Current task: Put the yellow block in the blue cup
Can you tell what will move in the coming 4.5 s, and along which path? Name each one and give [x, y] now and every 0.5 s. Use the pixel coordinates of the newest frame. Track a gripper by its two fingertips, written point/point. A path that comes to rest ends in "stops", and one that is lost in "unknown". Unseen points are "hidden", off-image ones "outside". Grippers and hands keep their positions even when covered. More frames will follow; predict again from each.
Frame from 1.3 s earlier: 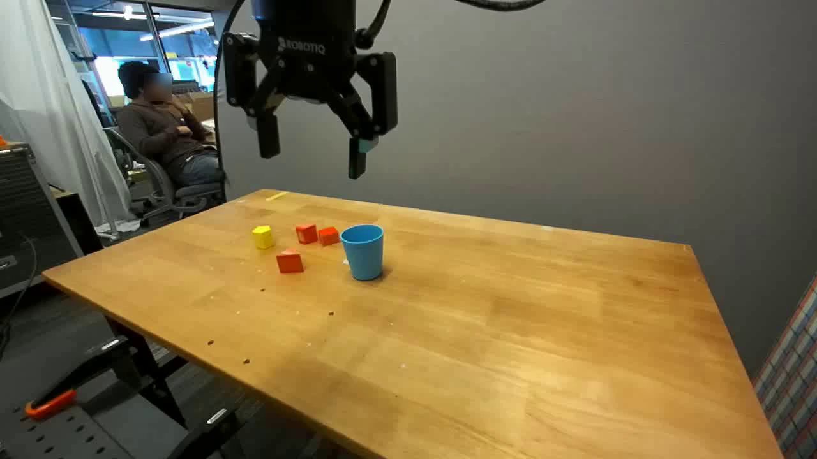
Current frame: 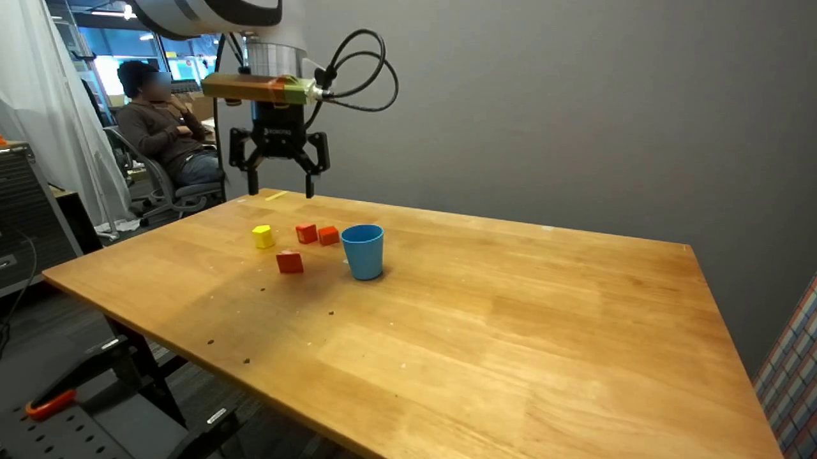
yellow block: [263, 236] [263, 236] [263, 236] [264, 236] [270, 234] [306, 221] [341, 208] [365, 199] hidden hidden
gripper: [309, 197]/[257, 195] [293, 232]/[249, 230] [292, 244]/[251, 244] [284, 240]/[245, 240] [277, 240]/[259, 240] [307, 222]/[290, 223] [363, 192]/[345, 191] [380, 214]/[363, 210] [379, 229]/[355, 220] [368, 211]/[329, 203]

